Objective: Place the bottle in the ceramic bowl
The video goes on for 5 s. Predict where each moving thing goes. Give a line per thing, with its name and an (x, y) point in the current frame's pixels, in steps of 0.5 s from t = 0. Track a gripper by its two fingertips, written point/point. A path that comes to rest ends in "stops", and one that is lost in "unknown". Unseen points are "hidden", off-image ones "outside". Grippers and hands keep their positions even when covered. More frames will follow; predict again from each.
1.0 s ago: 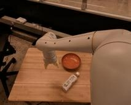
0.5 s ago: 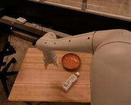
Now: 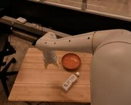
plastic bottle with white label: (70, 83) (70, 83) (70, 83) (70, 83) (70, 83) (70, 83) (70, 83) (71, 82) (73, 80) (74, 75) (74, 68)
robot's right gripper: (46, 69)/(59, 68) (46, 69)/(59, 68) (46, 69)/(59, 68) (48, 71)/(61, 70) (57, 77)/(69, 77) (62, 80)/(74, 83) (64, 82)/(75, 85) (64, 82)/(74, 86) (70, 83)/(73, 84) (76, 79)/(76, 79) (75, 70)/(76, 70)

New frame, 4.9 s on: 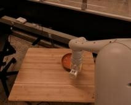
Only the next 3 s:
plastic bottle with white label: (74, 69) (73, 64) (71, 60) stops
robot's right gripper: (76, 71)/(77, 72) (74, 66)/(75, 66) (72, 62)/(73, 62) (70, 61)/(73, 61) (71, 61)/(72, 61) (68, 60)/(75, 61) (65, 60)/(78, 61)

